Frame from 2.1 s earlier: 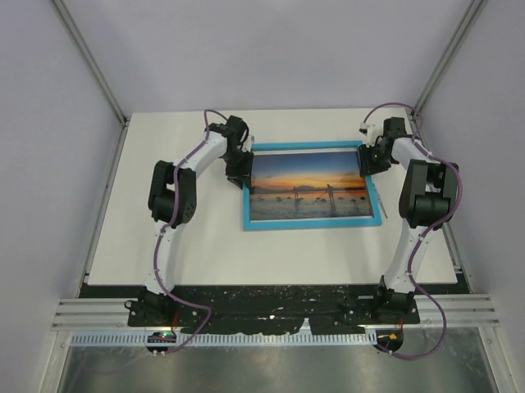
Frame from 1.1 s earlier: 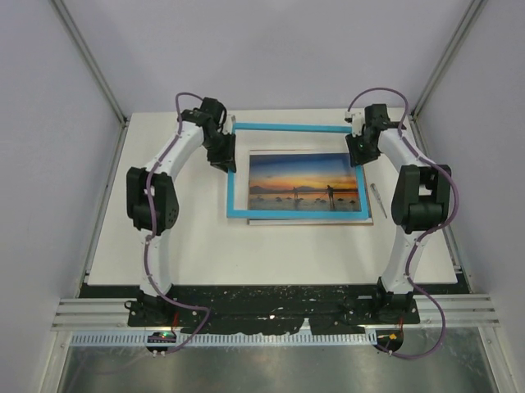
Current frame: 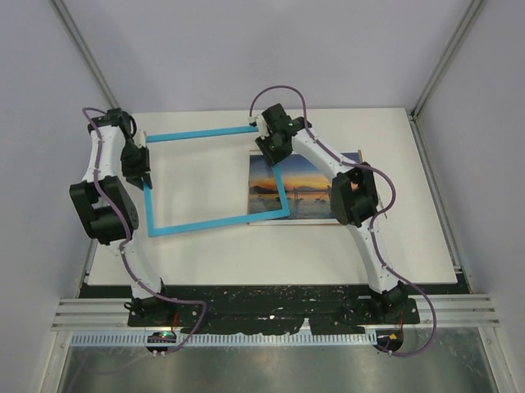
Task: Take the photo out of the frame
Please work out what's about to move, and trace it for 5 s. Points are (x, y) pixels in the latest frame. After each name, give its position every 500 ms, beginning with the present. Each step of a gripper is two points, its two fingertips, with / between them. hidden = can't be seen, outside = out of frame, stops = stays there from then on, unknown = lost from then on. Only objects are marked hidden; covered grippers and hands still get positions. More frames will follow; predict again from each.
blue picture frame: (213, 180) (195, 183) (188, 185) (188, 186) (187, 185) (183, 186) stops
robot's left gripper: (147, 187)/(152, 186) (129, 185)/(135, 184) (122, 181)/(127, 181) (123, 182)/(128, 182) (122, 184)/(128, 184) (118, 182)/(124, 182) (117, 183)/(122, 183) (113, 188)/(130, 188) (110, 180)/(132, 178) (187, 159)/(208, 166) (245, 163)/(262, 175)
robot's right gripper: (269, 166)/(275, 161) (252, 176)/(259, 171) (242, 195)/(253, 181) (241, 199)/(253, 183) (239, 192)/(252, 175) (234, 198)/(247, 181) (232, 199)/(244, 181) (225, 194)/(237, 176) (252, 174)/(266, 156) (344, 164)/(364, 159) (349, 167)/(367, 166)

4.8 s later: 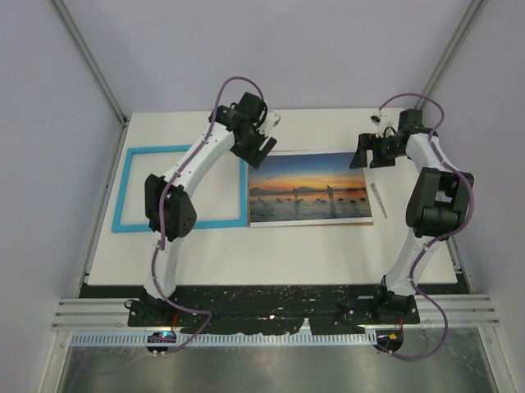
robot's left gripper: (239, 155)/(256, 167) (247, 175)/(264, 185) (251, 183)/(269, 191) (248, 182)/(266, 191) (247, 182)/(266, 191) (248, 183)/(267, 191) (247, 191)/(269, 198) (252, 195)/(273, 200) (252, 195)/(273, 198) (253, 195)/(274, 197) (249, 197)/(270, 198)
robot's right gripper: (350, 167)/(368, 166) (348, 168)/(365, 168) (347, 167)/(365, 167) (346, 168)/(364, 167) (346, 172)/(364, 172) (346, 173)/(364, 173) (345, 173)/(363, 173) (346, 174)/(364, 173) (354, 171)/(371, 172) (350, 171)/(365, 173) (352, 169)/(361, 174)

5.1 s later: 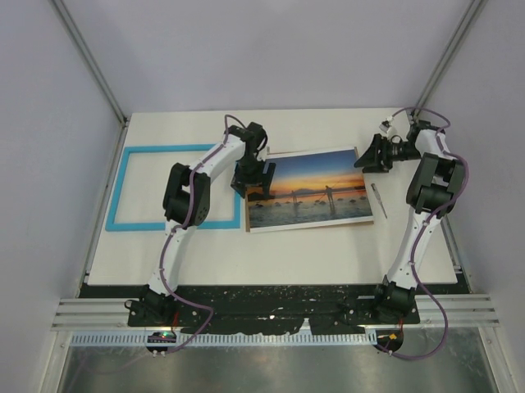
blue picture frame: (176, 188) (174, 188) (172, 188) (168, 188) (162, 190) stops
sunset photo on backing board: (307, 189) (305, 184) (303, 185) (298, 184) (289, 187) (296, 188) (309, 189) (318, 192) (320, 194) stops
clear plastic sheet: (307, 189) (305, 184) (303, 185) (298, 184) (289, 187) (296, 188) (309, 189) (318, 191) (321, 191) (324, 191) (326, 189)
robot's left gripper: (247, 197)/(269, 199) (243, 200)/(265, 201) (243, 200)/(264, 202) (246, 200)/(268, 202) (247, 199)/(269, 200) (255, 194)/(276, 196) (258, 185)/(278, 187) (249, 180)/(269, 181) (231, 172)/(251, 173) (216, 174)/(237, 176) (219, 180)/(239, 181)
robot's right gripper: (353, 166)/(360, 171) (355, 156)/(356, 158) (355, 164)/(356, 164) (350, 158)/(352, 157) (340, 165)/(340, 165) (346, 170)/(346, 171) (368, 173)/(369, 173) (379, 177)/(380, 177) (382, 180)/(383, 180) (384, 172)/(386, 173) (383, 153)/(384, 154)

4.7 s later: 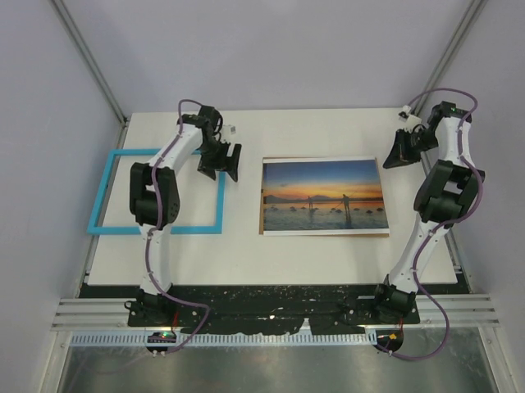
clear plastic sheet: (325, 191) (327, 186) (328, 183) stops
robot's left gripper: (216, 178)/(237, 180) (223, 182)/(243, 182) (238, 186)/(258, 186) (236, 175)/(258, 176) (211, 165)/(235, 166) (216, 180)/(240, 179) (228, 182)/(249, 179) (226, 169)/(247, 165) (247, 148)/(264, 143) (261, 161)/(276, 152) (268, 169)/(280, 159)
robot's right gripper: (384, 167)/(385, 167) (382, 149)/(383, 149) (389, 147)/(390, 147) (389, 147)/(389, 148) (389, 148)/(389, 148) (389, 148)/(389, 148) (387, 152)/(388, 153) (385, 157)/(386, 158) (387, 151)/(388, 150) stops

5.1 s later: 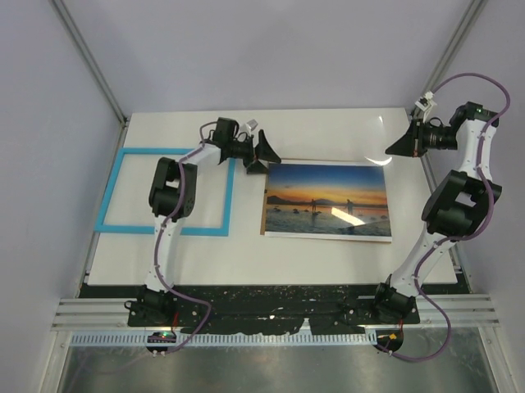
clear plastic sheet: (330, 182) (330, 183) (328, 185) (328, 184) (326, 183) (315, 180) (292, 182) (270, 182) (249, 182) (232, 185) (221, 187)
robot's left gripper: (270, 171)/(281, 161) (272, 169)/(281, 158) (271, 169)/(279, 160) (273, 165)/(274, 163) (270, 167)/(271, 166) (262, 155)/(262, 154) (242, 156)/(242, 155) (217, 156)/(217, 156) (195, 152)/(195, 152) (176, 159)/(176, 159) (168, 166)/(169, 165)
robot's right gripper: (386, 151)/(387, 151) (386, 156)/(386, 156) (383, 160)/(384, 160) (383, 161)/(383, 162) (381, 160)/(384, 162) (369, 170)/(372, 174) (345, 179)/(350, 184) (326, 176)/(331, 181) (313, 181)/(319, 184) (294, 182)/(301, 183) (280, 179)/(288, 179)

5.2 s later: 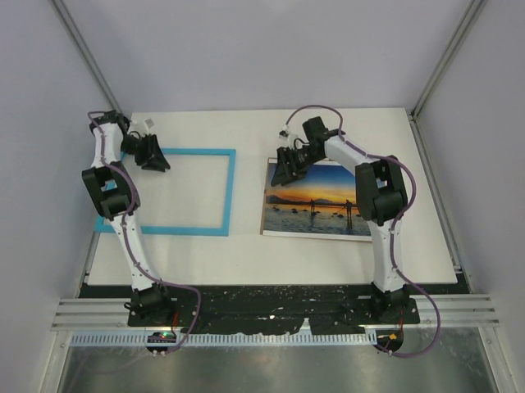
clear plastic sheet: (216, 188) (209, 190) (208, 191) (205, 191) (197, 191) (187, 191) (176, 192) (170, 192) stops
robot's left gripper: (165, 170)/(170, 167) (157, 172)/(171, 164) (157, 172)/(171, 164) (154, 167)/(169, 160) (156, 175)/(171, 168) (153, 177)/(169, 171) (153, 179)/(169, 173) (152, 180)/(167, 174) (152, 180)/(168, 174) (153, 180)/(168, 174) (156, 183)/(170, 176)
robot's right gripper: (272, 185)/(281, 185) (268, 195)/(278, 194) (271, 193)/(282, 192) (267, 194)/(278, 195) (259, 195)/(269, 200) (246, 196)/(256, 201) (232, 195)/(242, 199) (223, 195)/(235, 196) (226, 200)/(238, 197) (228, 210)/(240, 203) (225, 216)/(237, 207)

